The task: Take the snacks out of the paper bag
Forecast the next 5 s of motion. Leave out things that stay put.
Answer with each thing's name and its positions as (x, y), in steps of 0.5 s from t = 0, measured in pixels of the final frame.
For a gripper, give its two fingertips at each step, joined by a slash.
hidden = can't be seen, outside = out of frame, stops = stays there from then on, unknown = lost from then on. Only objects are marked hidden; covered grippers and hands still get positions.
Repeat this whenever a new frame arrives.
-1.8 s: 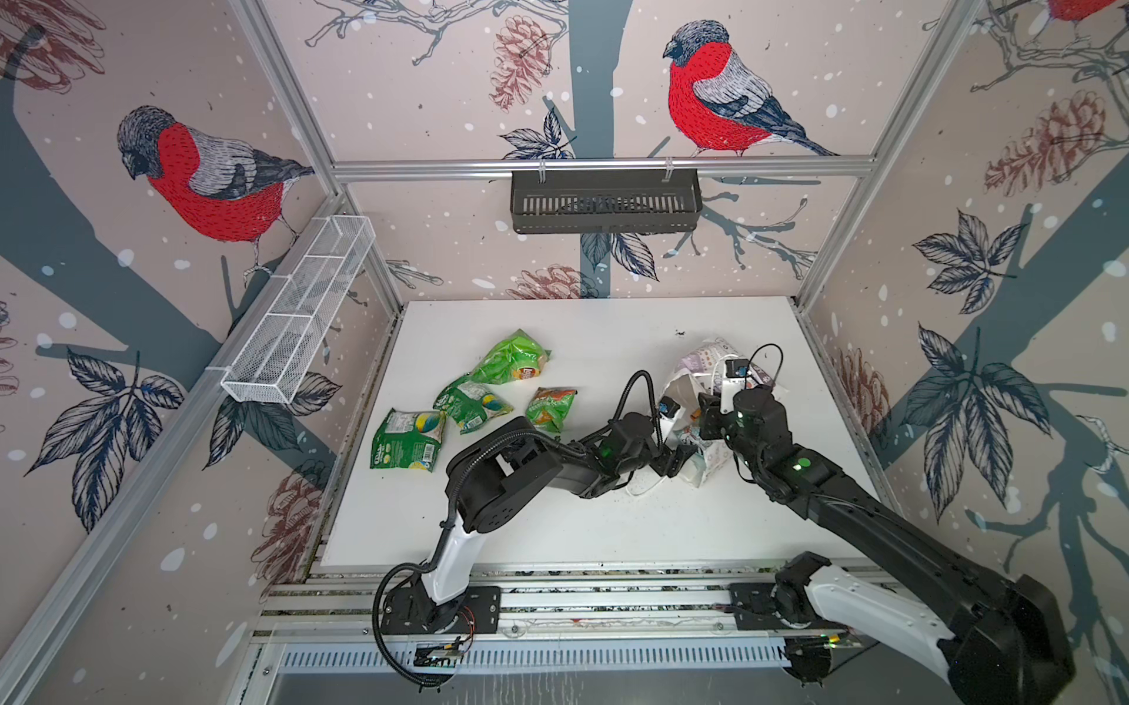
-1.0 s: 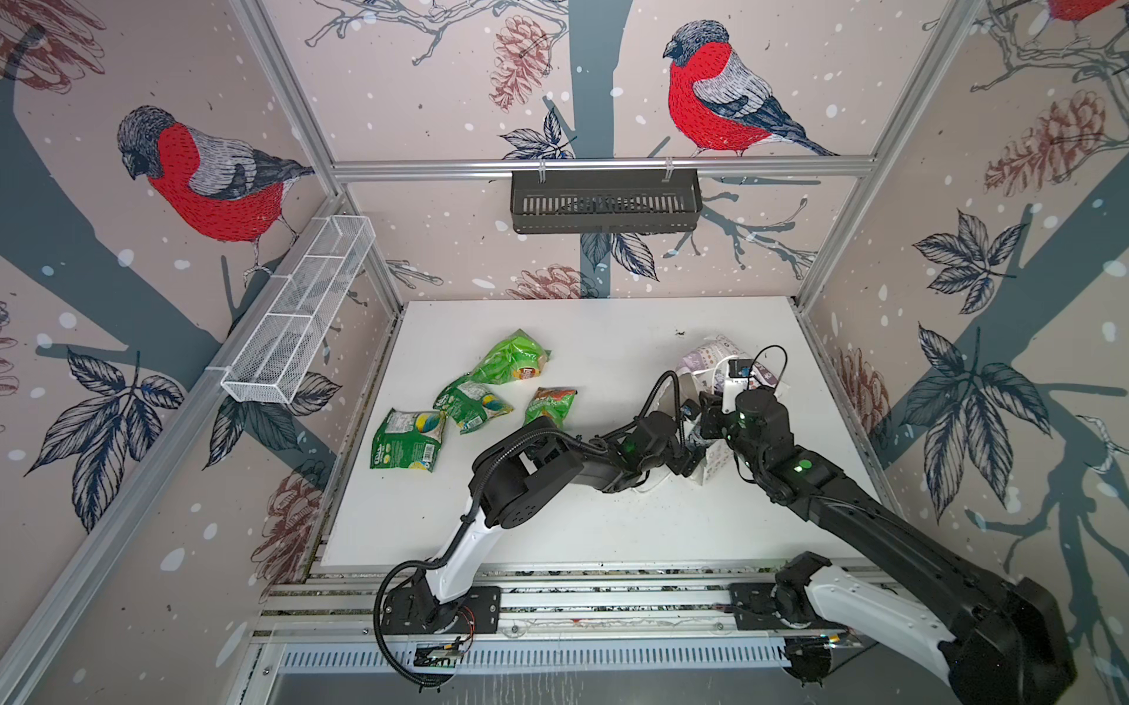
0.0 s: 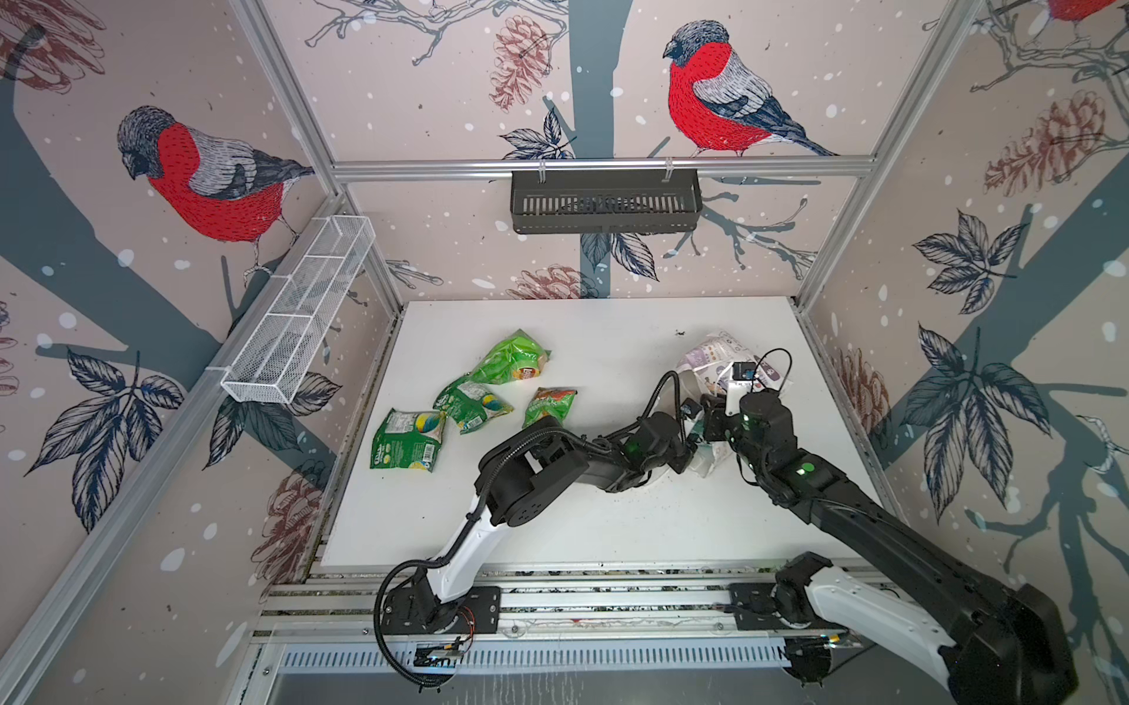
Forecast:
teal snack packet: (702, 434) (700, 430) (695, 423) (690, 420) (684, 418) (678, 411) (662, 409) (636, 405) (604, 387) (568, 379) (541, 381)
yellow snack packet: hidden hidden hidden hidden hidden hidden (716, 397) (723, 394) (735, 391) stops
orange snack packet: hidden hidden hidden hidden hidden (704, 404) (709, 405) (720, 406) (731, 407) stops
robot's left gripper: (694, 435)/(697, 437) (691, 436)/(693, 438) (681, 439)/(683, 441) (675, 435)/(678, 437) (670, 434)/(673, 437) (665, 426)/(668, 428) (645, 428)/(647, 430) (622, 428)/(625, 430) (591, 413)/(595, 414) (561, 402)/(565, 403) (536, 405)/(539, 404)
robot's right gripper: (703, 396)/(714, 396) (705, 396)/(716, 396) (706, 394)/(717, 394) (705, 393)/(715, 393) (704, 393)/(714, 394) (702, 391)/(721, 392) (713, 390)/(736, 392) (736, 394)/(760, 400) (755, 397)/(781, 407) stops

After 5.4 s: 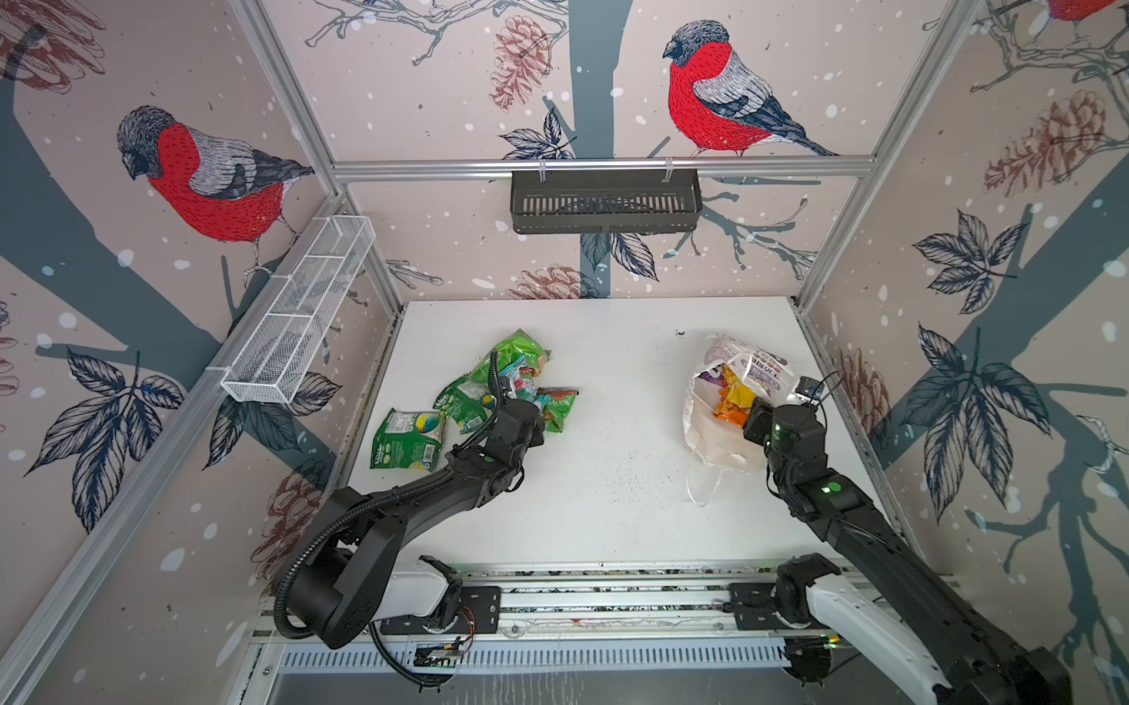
teal snack packet: (519, 382) (522, 390) (526, 397) stops
small green and red snack packet: (554, 409) (570, 403) (585, 397) stops
robot's left gripper: (520, 414)/(523, 413) (506, 402)/(545, 396) (558, 399)/(596, 403) (613, 404)/(647, 417) (641, 403)/(672, 418) (673, 408)/(701, 427) (694, 404)/(720, 424) (691, 405)/(712, 421) (695, 405)/(711, 418) (693, 391)/(713, 404) (692, 382)/(714, 395)
robot's right gripper: (756, 399)/(780, 409) (755, 400)/(779, 410) (751, 397)/(773, 406) (754, 398)/(763, 401) (754, 399)/(754, 399) (747, 399)/(747, 399) (745, 401)/(745, 401) stops

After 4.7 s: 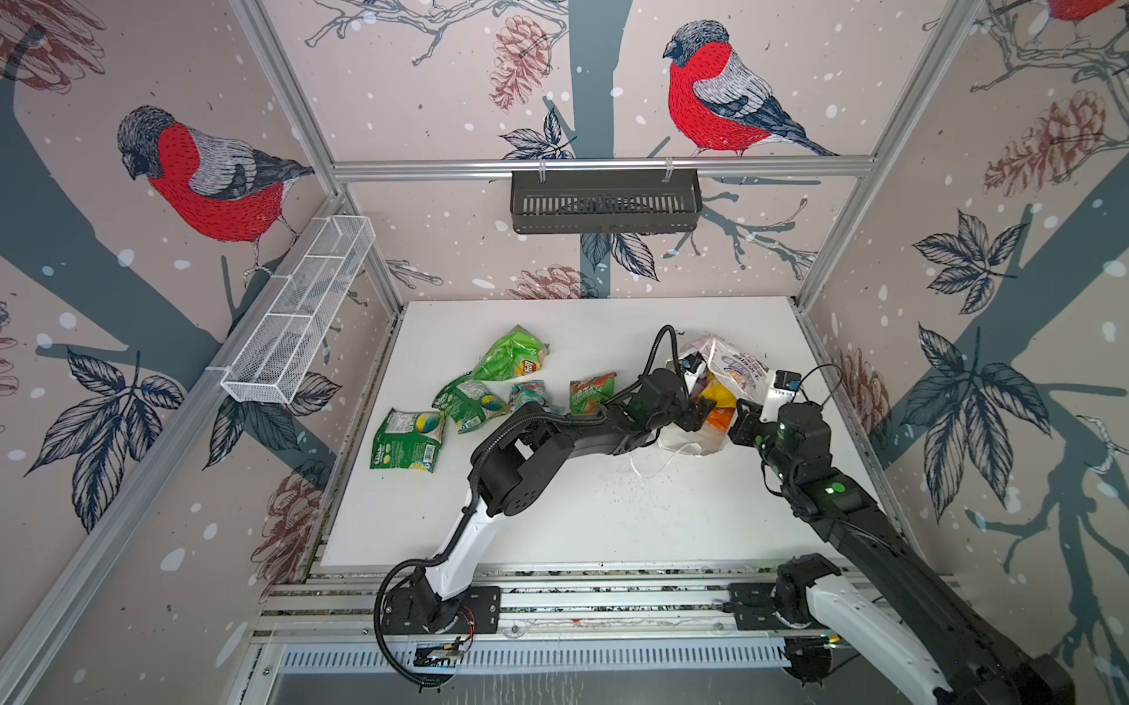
robot's left gripper: (691, 388)/(716, 403) (694, 383)/(714, 395) (702, 389)/(720, 400) (710, 386)/(723, 394) (712, 389)/(720, 395) (715, 392)/(716, 392) (712, 393)/(713, 394) (702, 394)/(703, 395) (692, 396)/(693, 397) (686, 395)/(687, 396) (677, 396)/(678, 397)

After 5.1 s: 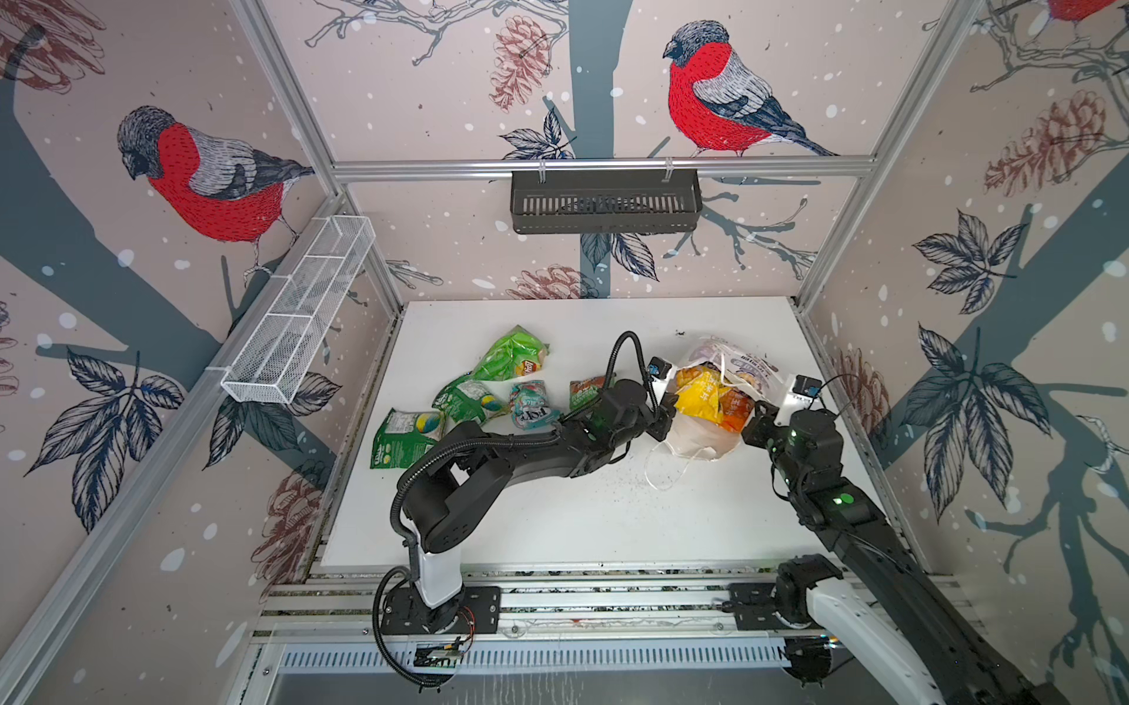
yellow snack packet: (699, 393) (699, 405) (694, 406) (684, 394) (639, 368) (590, 359) (543, 365) (514, 377) (504, 385) (498, 392) (496, 395)
robot's left gripper: (677, 397)/(678, 398) (673, 405)/(675, 406) (660, 404)/(662, 404) (648, 397)/(650, 398) (621, 386)/(623, 387) (576, 373)/(578, 373) (531, 380)/(532, 380) (498, 396)/(499, 396) (494, 390)/(517, 384) (508, 381)/(551, 379) (571, 378)/(612, 390)

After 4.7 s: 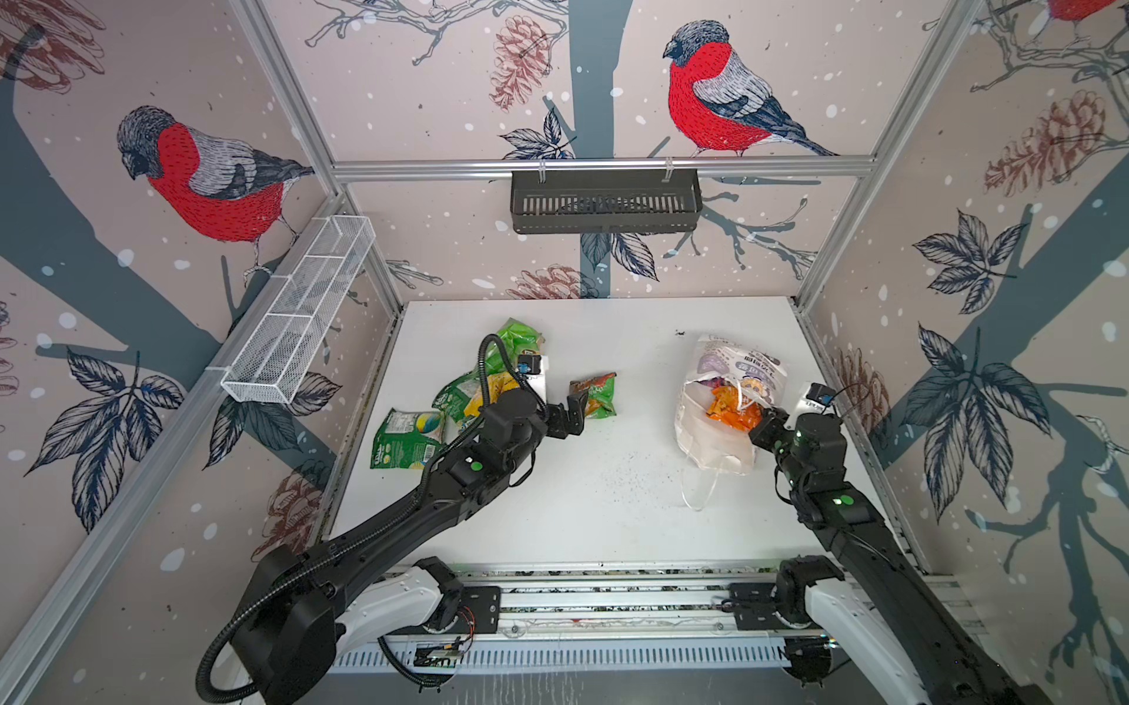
robot's left gripper: (543, 386)/(585, 391) (587, 383)/(628, 400) (621, 385)/(657, 405) (656, 397)/(690, 423) (655, 408)/(686, 435) (674, 421)/(701, 450) (684, 414)/(710, 441) (681, 403)/(708, 428) (681, 405)/(707, 429) (686, 408)/(710, 430) (701, 403)/(725, 425)
robot's right gripper: (766, 407)/(766, 407) (760, 400)/(760, 400) (754, 399)/(754, 399) (750, 394)/(750, 394) stops

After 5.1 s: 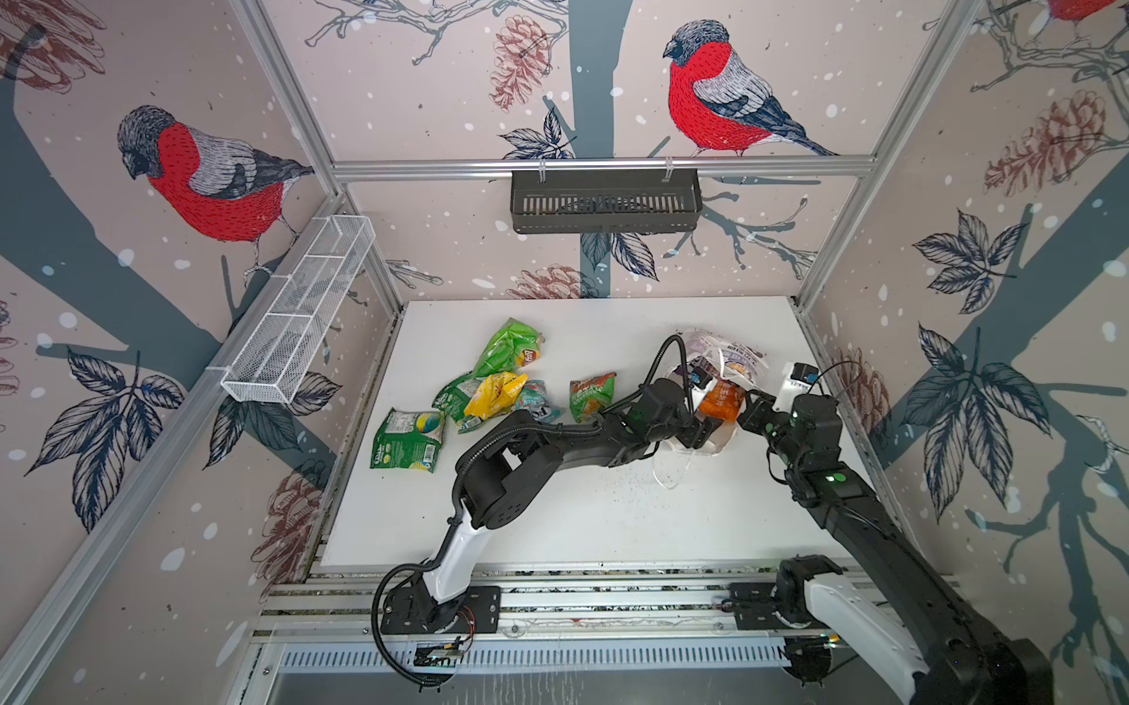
orange snack packet: (718, 400) (718, 400) (718, 400) (720, 400) (720, 400) (722, 398) (723, 398) (719, 395) (714, 389) (704, 385) (692, 384)
robot's left gripper: (700, 402)/(723, 423) (690, 395)/(716, 414) (687, 390)/(716, 409) (688, 389)/(718, 406) (689, 395)/(714, 409) (700, 389)/(727, 405) (708, 393)/(717, 398) (701, 397)/(702, 397) (691, 392)/(692, 392) (678, 382)/(679, 383) (664, 379)/(666, 380)

